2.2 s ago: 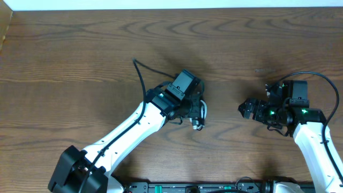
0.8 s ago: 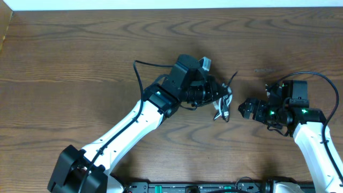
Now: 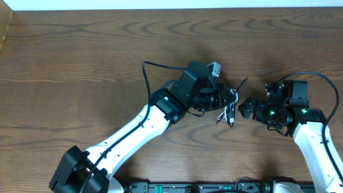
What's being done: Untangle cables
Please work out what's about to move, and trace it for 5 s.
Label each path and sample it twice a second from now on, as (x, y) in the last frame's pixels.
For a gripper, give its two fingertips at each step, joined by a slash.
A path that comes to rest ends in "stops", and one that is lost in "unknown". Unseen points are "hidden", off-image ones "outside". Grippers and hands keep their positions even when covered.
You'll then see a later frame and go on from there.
white cable: (229, 106) (230, 109) (235, 113) (238, 114) (237, 113) (229, 113) (229, 116) (228, 117) stops
black cable: (232, 105) (234, 105) (239, 108) (241, 109) (239, 110) (230, 113) (230, 115) (229, 115) stops
robot's left gripper: (236, 100)/(236, 99) (241, 99)/(241, 99) (252, 104)/(253, 104) (246, 106)/(247, 106) (249, 109)/(250, 109) (238, 109)/(239, 108) (238, 111)/(239, 111) (235, 114)/(236, 114) (233, 110)/(234, 110) (232, 111)/(232, 111) (229, 113)/(230, 114)

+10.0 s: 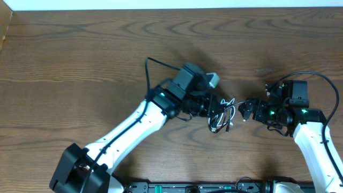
white cable: (222, 114) (203, 108) (197, 113) (194, 115) (193, 114) (193, 113) (191, 113) (190, 115) (195, 113) (193, 116) (191, 116)
black cable: (224, 116) (212, 110) (211, 123) (208, 122) (204, 121) (204, 121) (202, 121) (199, 121) (203, 118) (202, 119) (200, 119)
robot's left gripper: (222, 110)/(223, 110) (206, 104)/(207, 104) (193, 114)/(194, 114) (190, 112)/(190, 112) (190, 109)/(191, 109) (190, 109)/(191, 109) (188, 110)/(189, 110) (187, 111)/(188, 111) (185, 112)/(186, 112) (188, 112)/(188, 112) (185, 108)/(186, 108)
robot's right gripper: (239, 107)/(261, 115) (241, 101)/(263, 108) (247, 84)/(270, 90) (232, 96)/(247, 104) (212, 111)/(222, 115) (200, 116)/(209, 121) (192, 113)/(203, 119) (197, 117)/(199, 118) (203, 113)/(203, 113) (199, 113)/(199, 113) (201, 119)/(202, 120)

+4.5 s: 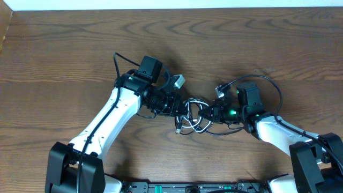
white cable: (193, 116) (191, 116) (190, 116) (189, 115) (188, 115) (188, 115) (187, 115) (187, 116) (185, 115) stops
black cable: (202, 119) (200, 119) (199, 119) (198, 119) (197, 119) (197, 119) (196, 119) stops
robot's right gripper: (199, 113)/(199, 113) (201, 119)/(202, 120) (202, 122)/(207, 124) (200, 120)/(203, 121) (198, 118)/(199, 119) (197, 117)/(200, 118) (191, 118)/(196, 118) (192, 118)/(192, 118) (189, 119)/(189, 119) stops

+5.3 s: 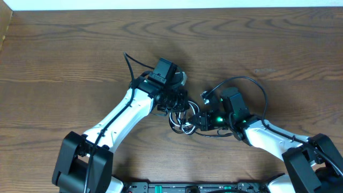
white cable: (184, 117) (184, 117) (188, 117) (190, 117) (190, 117) (184, 117) (174, 116) (166, 113) (165, 112) (165, 110) (173, 108)
robot's left gripper: (189, 107)/(190, 107) (189, 100)/(191, 100) (178, 100)/(191, 100) (165, 113)/(178, 110) (171, 115)/(179, 113) (171, 114)/(172, 113) (138, 113)/(138, 112) (127, 114)/(127, 113) (118, 118)/(119, 117) (119, 118)/(119, 117) (125, 115)/(132, 106)
robot's right gripper: (189, 121)/(189, 121) (192, 121)/(192, 121) (201, 121)/(201, 121) (202, 121)/(202, 121) (202, 121)/(202, 121) (212, 125)/(212, 125) (237, 116)/(237, 116) (253, 97)/(253, 97) (270, 94)/(270, 94) (261, 99)/(262, 100) (233, 102)/(246, 103)

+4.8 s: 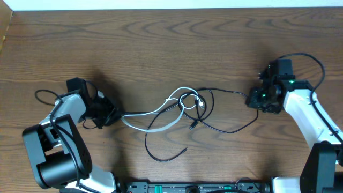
white cable: (165, 109) (181, 107) (181, 107) (181, 107) (182, 106) (182, 106) (179, 105) (169, 101) (150, 100) stops
black cable: (195, 118) (194, 118) (194, 118) (194, 119) (194, 120) (193, 119) (189, 117) (187, 113) (190, 108) stops
robot's left gripper: (122, 115)/(125, 112) (129, 118)/(136, 110) (142, 105)/(162, 99) (163, 110)/(183, 107) (167, 110)/(184, 108) (163, 113)/(179, 112) (153, 113)/(170, 112) (124, 115)/(140, 112) (104, 122)/(120, 115) (98, 125)/(116, 115) (99, 128)/(114, 114)
robot's right gripper: (246, 101)/(256, 104) (217, 102)/(233, 99) (208, 107)/(223, 103) (205, 106)/(222, 101) (204, 106)/(220, 102) (206, 110)/(224, 104) (213, 108)/(233, 102) (224, 105)/(245, 100) (237, 103)/(260, 101) (242, 104)/(266, 103) (242, 102)/(268, 105)

